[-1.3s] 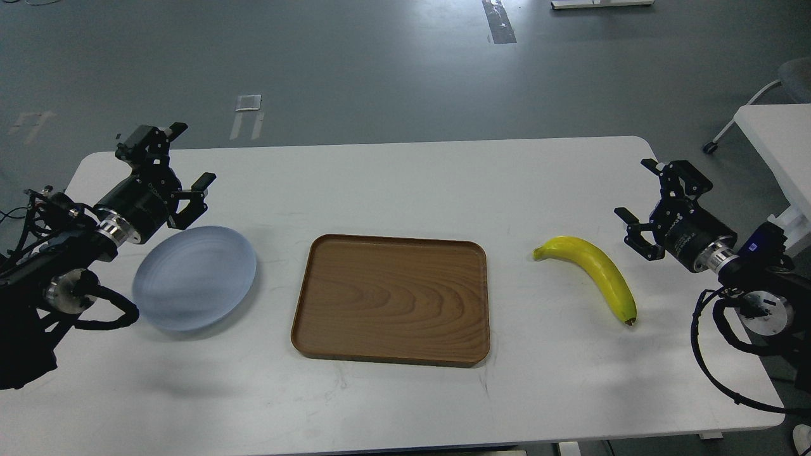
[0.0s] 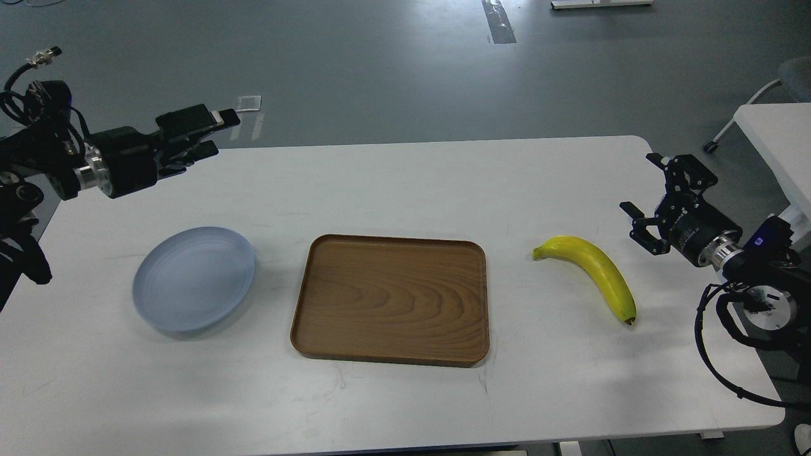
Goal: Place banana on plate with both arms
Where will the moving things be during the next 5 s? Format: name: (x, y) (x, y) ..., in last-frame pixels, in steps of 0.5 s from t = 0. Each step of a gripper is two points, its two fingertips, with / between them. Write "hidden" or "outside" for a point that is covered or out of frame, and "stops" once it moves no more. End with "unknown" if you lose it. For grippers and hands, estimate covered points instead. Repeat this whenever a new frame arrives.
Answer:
light blue plate: (195, 279) (195, 279) (195, 279) (195, 279) (203, 271) (213, 250) (285, 230) (375, 262) (408, 286) stops
robot's left gripper: (241, 117)/(221, 143) (193, 234)/(151, 227) (177, 260)/(135, 257) (161, 266)/(161, 266) (159, 252)/(159, 252) (158, 225)/(158, 225) (220, 179)/(220, 179) (352, 221)/(352, 221) (377, 238)/(377, 238) (385, 250)/(356, 238) (379, 154)/(349, 171)
robot's right gripper: (652, 152)/(625, 197) (649, 151)/(623, 197) (645, 152)/(618, 197) (644, 153)/(618, 198) (645, 152)/(618, 197) (646, 147)/(619, 193) (646, 148)/(619, 193) (646, 149)/(619, 194) (647, 150)/(621, 196) (648, 152)/(621, 197) (661, 126)/(637, 173)

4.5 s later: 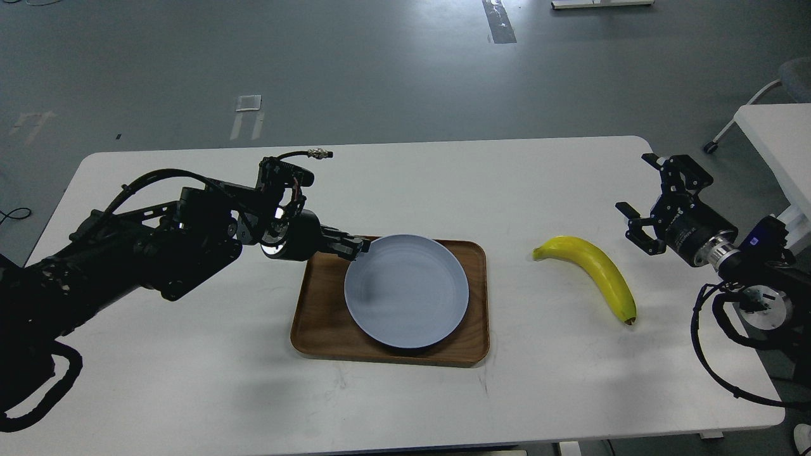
yellow banana: (594, 269) (594, 269) (594, 269) (594, 269) (594, 269) (597, 260) (537, 226) (449, 240) (404, 277) stops
robot's left gripper: (386, 250)/(352, 236) (372, 137)/(347, 160) (257, 23)/(284, 79) (257, 35)/(283, 90) (254, 34)/(281, 88) (254, 34)/(281, 89) (243, 30)/(271, 85) (239, 24)/(268, 80) (232, 22)/(262, 78) (226, 21)/(256, 77) (232, 47)/(266, 99)
robot's right gripper: (648, 152)/(621, 197) (657, 123)/(635, 171) (579, 167)/(605, 190) (617, 247)/(659, 236) (595, 267)/(632, 253) (604, 271)/(606, 270) (575, 206)/(577, 205) (438, 244)/(440, 243) (406, 285)/(426, 274) (444, 195)/(482, 192) (569, 121)/(562, 168)

